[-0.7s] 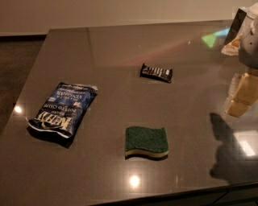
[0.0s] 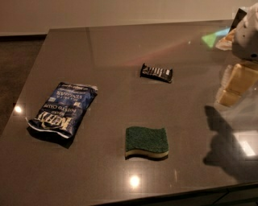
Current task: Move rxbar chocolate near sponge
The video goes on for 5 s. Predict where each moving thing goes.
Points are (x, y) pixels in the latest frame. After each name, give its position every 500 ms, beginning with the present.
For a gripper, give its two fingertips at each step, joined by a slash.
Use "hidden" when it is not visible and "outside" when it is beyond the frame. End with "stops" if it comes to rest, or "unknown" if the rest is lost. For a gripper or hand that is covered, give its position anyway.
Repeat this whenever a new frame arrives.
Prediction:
black chocolate rxbar: (156, 74) (156, 74) (156, 74) (156, 74) (156, 74) (156, 74) (156, 74) (157, 73) (160, 72) (165, 75) (173, 78)
robot gripper: (218, 107)/(217, 46) (197, 91)/(200, 40) (181, 81)/(185, 38) (168, 77)/(173, 39) (162, 78)/(168, 43) (158, 82)/(163, 50) (156, 82)/(159, 59) (156, 80)/(157, 66) (159, 76)/(159, 68) (165, 78)/(163, 69) (173, 83)/(170, 72)

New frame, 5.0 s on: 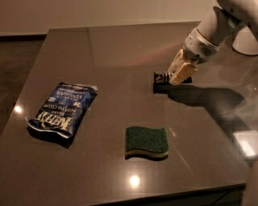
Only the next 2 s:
black chocolate rxbar: (173, 78) (176, 88) (180, 97) (172, 110) (168, 115)
robot gripper: (173, 83)/(170, 72) (177, 93)/(172, 81) (182, 103)/(175, 90) (178, 106)/(175, 102) (176, 111)/(173, 107)

